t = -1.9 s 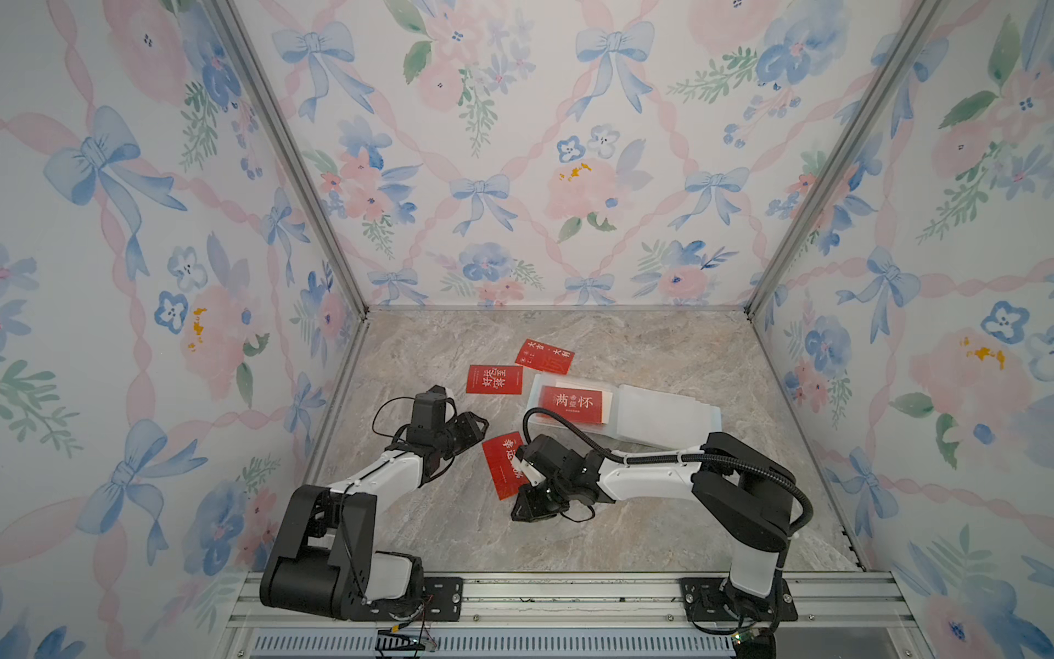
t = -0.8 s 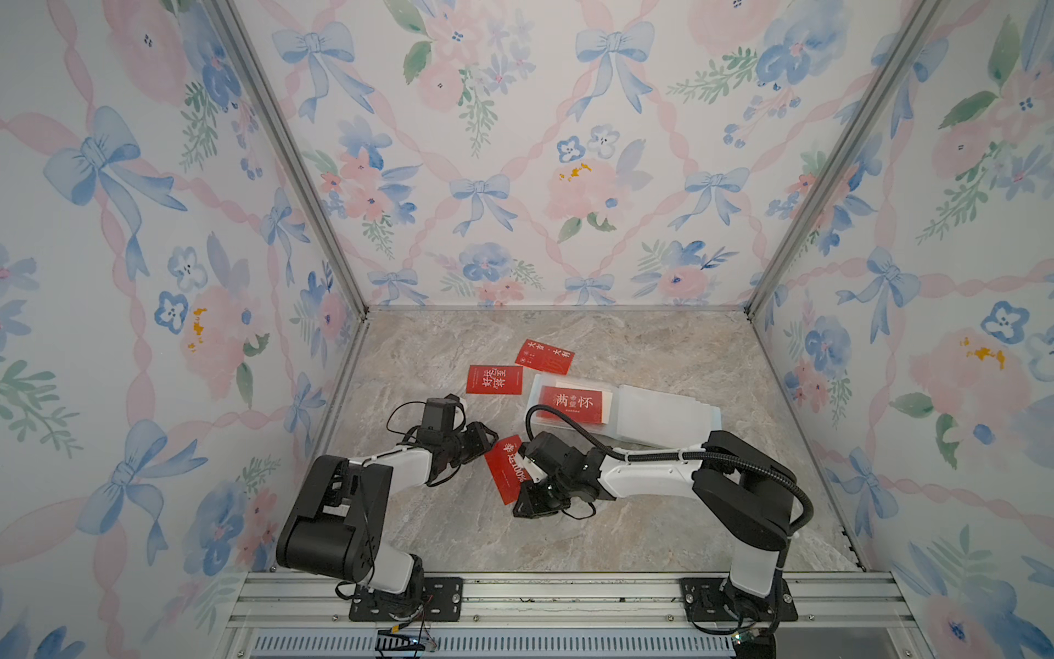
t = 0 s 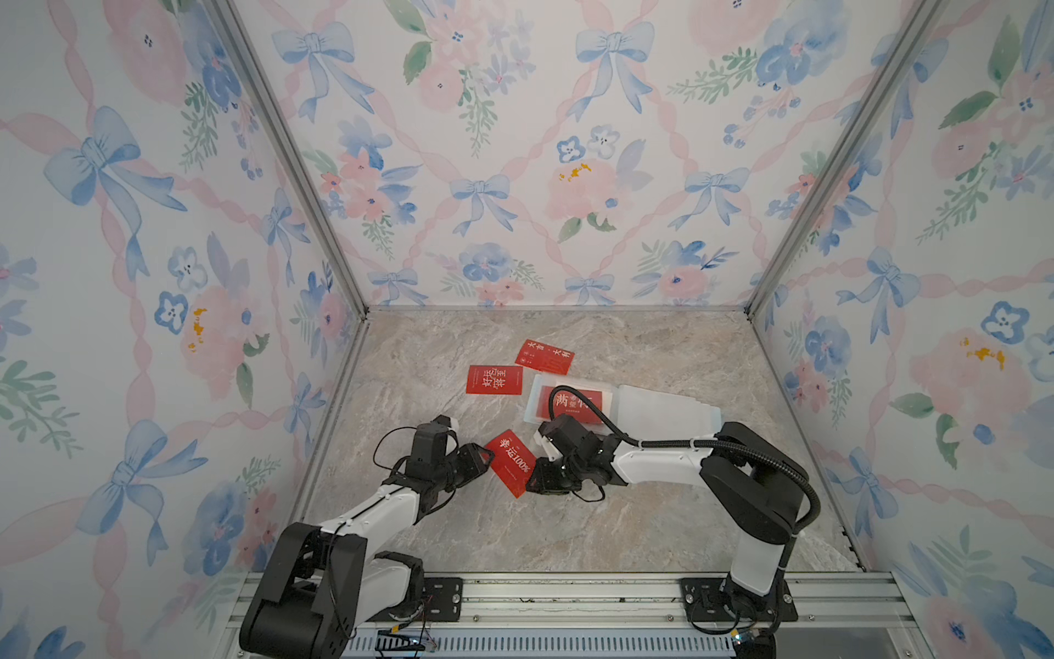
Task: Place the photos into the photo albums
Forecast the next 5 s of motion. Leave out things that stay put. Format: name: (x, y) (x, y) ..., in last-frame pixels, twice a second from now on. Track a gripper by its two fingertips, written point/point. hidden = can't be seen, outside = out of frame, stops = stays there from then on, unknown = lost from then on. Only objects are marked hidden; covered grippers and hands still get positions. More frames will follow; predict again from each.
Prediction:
red photo card marked 100%: (512, 463) (511, 456) (514, 453) (513, 453) (512, 453) (511, 453) (509, 451) (507, 447) (505, 444) stops
robot's left gripper: (482, 463)/(493, 455) (492, 467)/(504, 460) (493, 454)/(504, 446) (490, 430)/(502, 423) (487, 446)/(499, 440) (489, 415)/(501, 409) (488, 430)/(500, 424) (484, 442)/(496, 437) stops
robot's right gripper: (528, 486)/(535, 486) (529, 474)/(536, 475) (536, 451)/(542, 452) (530, 470)/(537, 472) (527, 465)/(533, 468) (532, 469)/(539, 472) (526, 461)/(532, 465) (523, 454)/(528, 458) (522, 447)/(526, 450) stops

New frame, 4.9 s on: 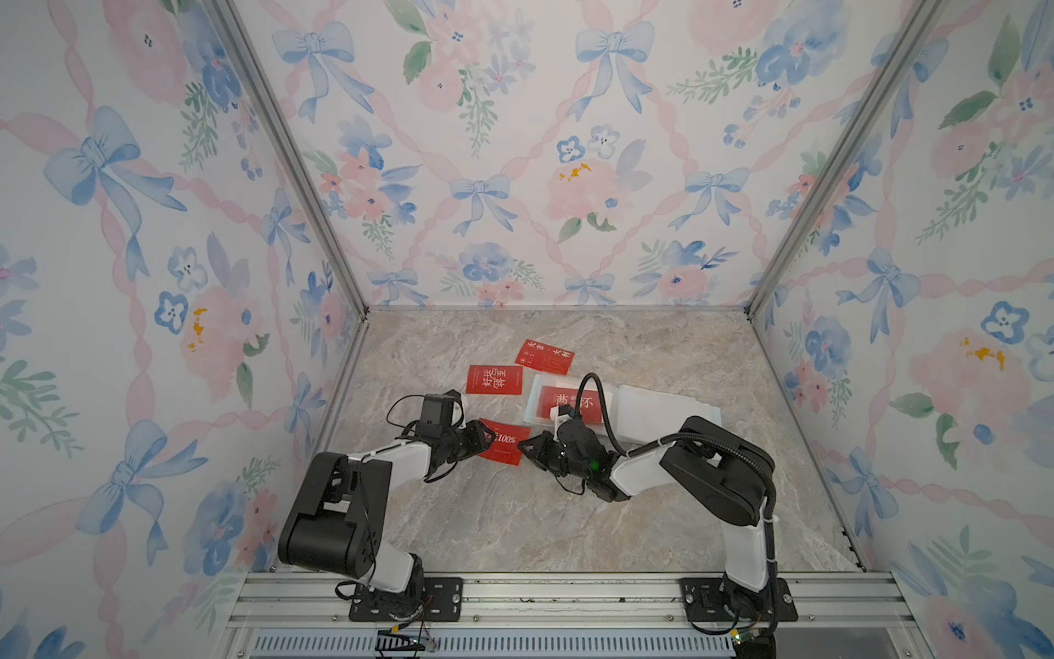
red photo card marked 100%: (502, 442) (506, 428) (560, 400) (588, 393) stops
robot's left gripper: (483, 442)/(495, 436) (484, 425)/(498, 418) (492, 409)/(506, 402) (534, 404)/(544, 400) (554, 393)/(563, 391) (562, 400)/(569, 398) (570, 398)/(571, 398) (571, 394)/(572, 393) (586, 390)/(586, 390) stops
robot's right gripper: (519, 445)/(519, 445) (525, 428)/(525, 428) (581, 399)/(582, 399) (613, 391)/(614, 391) (612, 395)/(612, 396) (616, 398)/(616, 398) (617, 403)/(618, 403) (637, 400)/(640, 402) (645, 405)/(649, 407) stops

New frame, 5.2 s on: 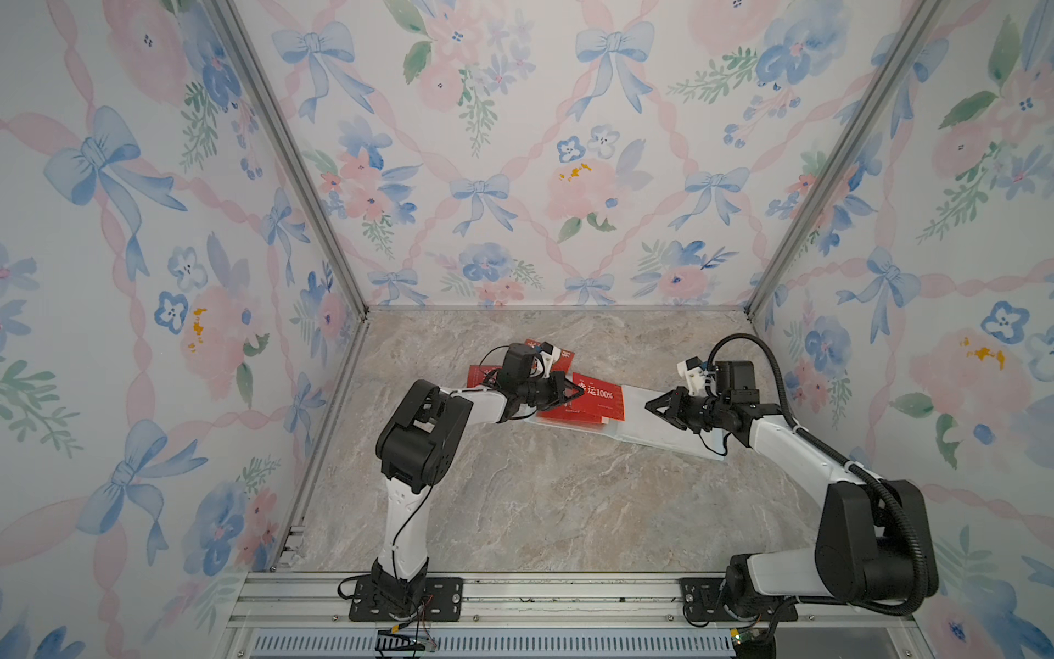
red photo card marked 100%: (595, 395) (601, 407) (609, 412) (621, 414) (635, 415) (642, 417) stops
robot's left gripper: (583, 393)/(583, 392) (587, 404)/(587, 404) (595, 408)/(595, 408) (606, 409)/(607, 409) (620, 410)/(620, 410) (627, 411)/(633, 408) (615, 412)/(627, 407) (613, 399)/(632, 393) (569, 387)/(588, 381) (544, 401)/(563, 395) (544, 402)/(563, 396)
robot's right gripper: (647, 405)/(651, 408) (648, 406)/(651, 408) (649, 405)/(652, 408) (652, 407)/(655, 409) (656, 409)/(660, 412) (661, 412)/(665, 415) (661, 413)/(665, 415) (657, 422)/(662, 424) (611, 411)/(616, 412) (599, 410)/(604, 411) (620, 415)/(626, 415)

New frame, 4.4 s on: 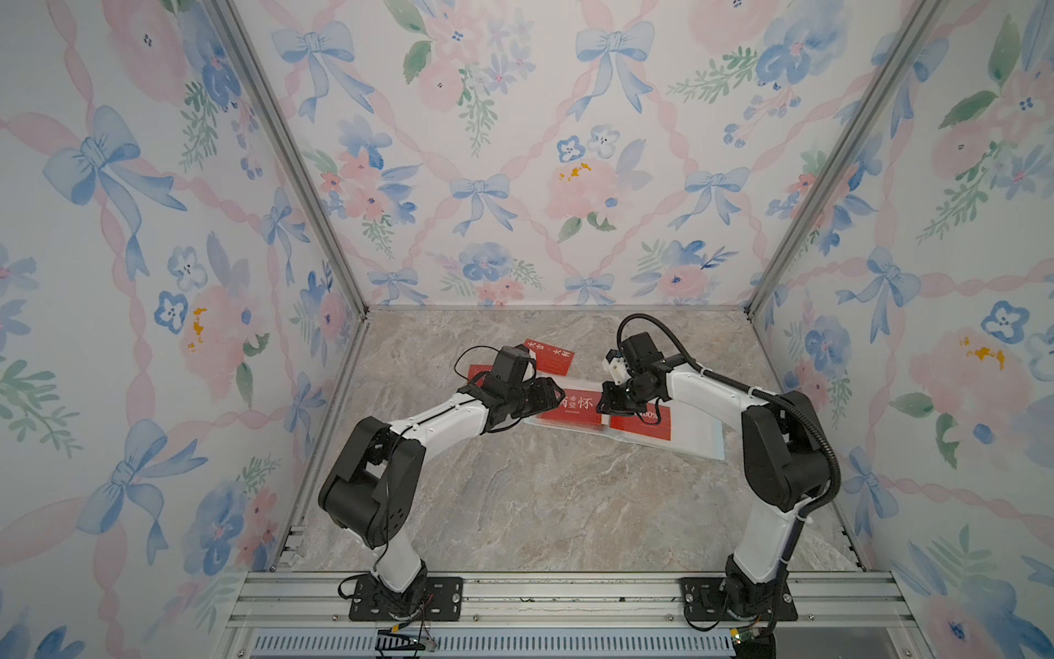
robot's left gripper: (545, 401)/(564, 395) (544, 403)/(563, 396) (547, 403)/(566, 397) (599, 403)/(617, 400) (639, 414)/(656, 412) (648, 415)/(664, 413) stops
robot's right gripper: (598, 410)/(603, 410) (615, 415)/(620, 415) (630, 409)/(635, 409) (684, 416)/(690, 420) (702, 419)/(707, 424) (701, 422)/(706, 427) (701, 424)/(706, 428) (695, 428)/(700, 432) stops

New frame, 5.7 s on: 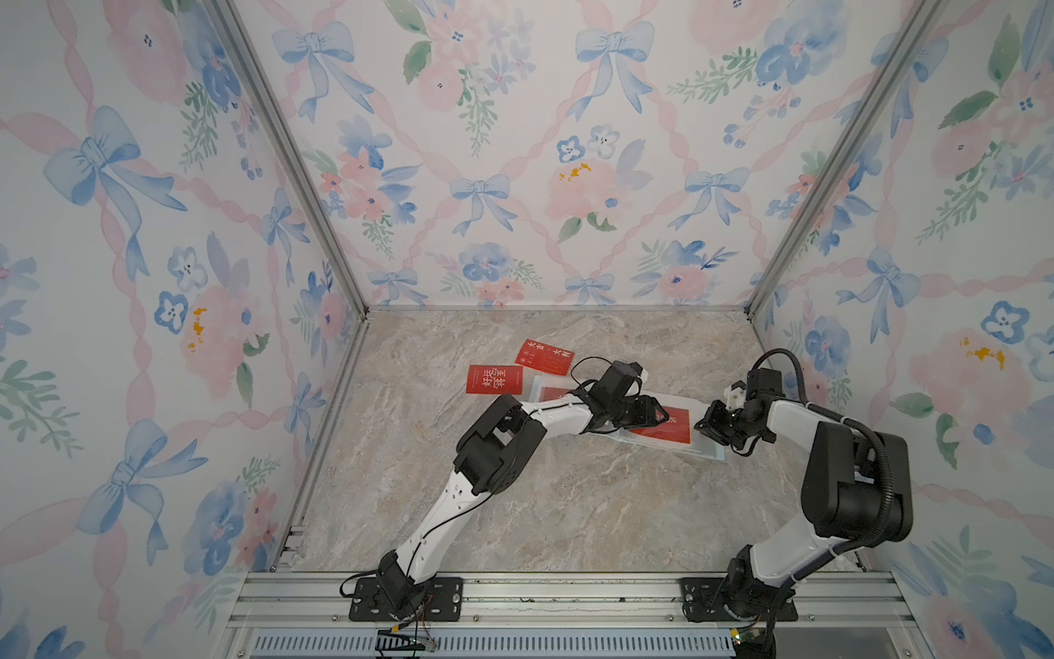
robot's left gripper: (653, 420)/(669, 419) (653, 421)/(668, 419) (653, 421)/(668, 419) (652, 420)/(668, 418) (644, 421)/(661, 419) (623, 399)/(633, 397) (629, 416)/(633, 416) stops
robot's right gripper: (696, 427)/(701, 431) (686, 425)/(691, 429) (675, 417)/(680, 421) (663, 404)/(665, 408) (667, 413)/(674, 421) (687, 422)/(696, 429) (684, 423)/(693, 430) (689, 423)/(699, 430) (675, 418)/(684, 424) (665, 399)/(673, 406) (661, 401)/(667, 408)

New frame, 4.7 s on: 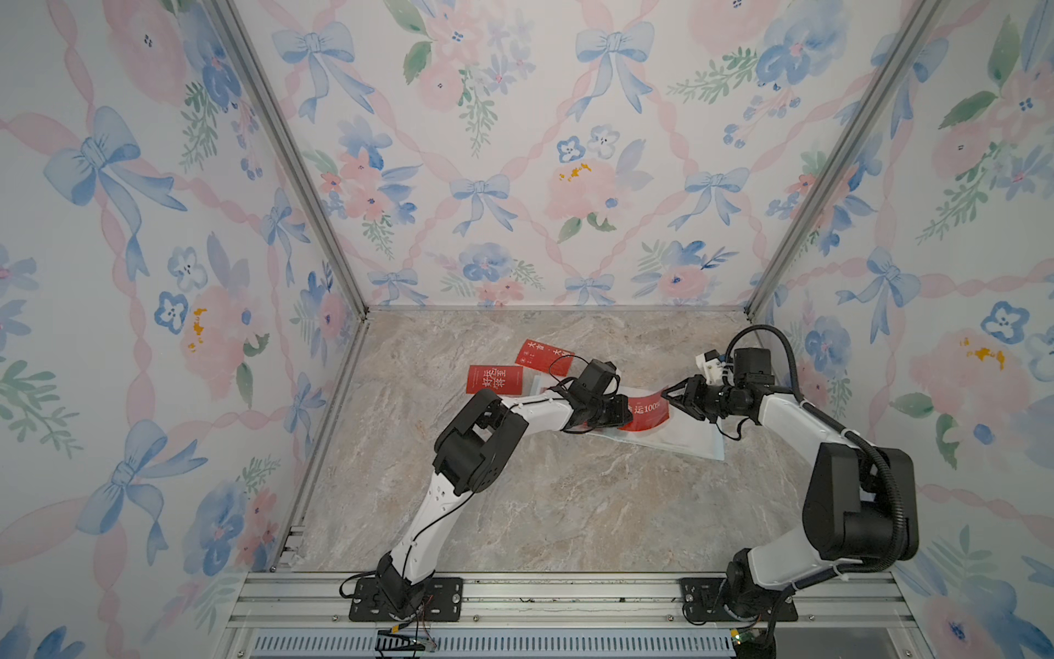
red photo card marked 100%: (646, 412) (651, 414) (645, 403) (615, 388) (584, 400) stops
red photo card with two rows of characters: (494, 379) (494, 379) (494, 379) (494, 379) (494, 379) (494, 379) (494, 379) (494, 379) (489, 399) (481, 425) (476, 422)
clear plastic album page: (649, 410) (654, 414) (647, 402) (617, 386) (582, 400) stops
robot's left gripper: (630, 418)/(633, 418) (631, 419)/(633, 418) (627, 412)/(634, 411) (578, 379)/(586, 376) (517, 386)/(525, 382) (506, 396)/(518, 390) (502, 363)/(514, 357) (507, 359)/(518, 353) (501, 382)/(513, 376) (496, 405)/(508, 399) (465, 382)/(477, 376)
robot's right gripper: (662, 394)/(669, 400) (663, 411)/(668, 416) (665, 405)/(666, 405) (618, 381)/(619, 381) (550, 363)/(558, 363) (572, 375)/(582, 375) (589, 395)/(599, 395) (608, 405)/(619, 405) (611, 405)/(621, 406) (596, 414)/(606, 414) (544, 438)/(554, 437)

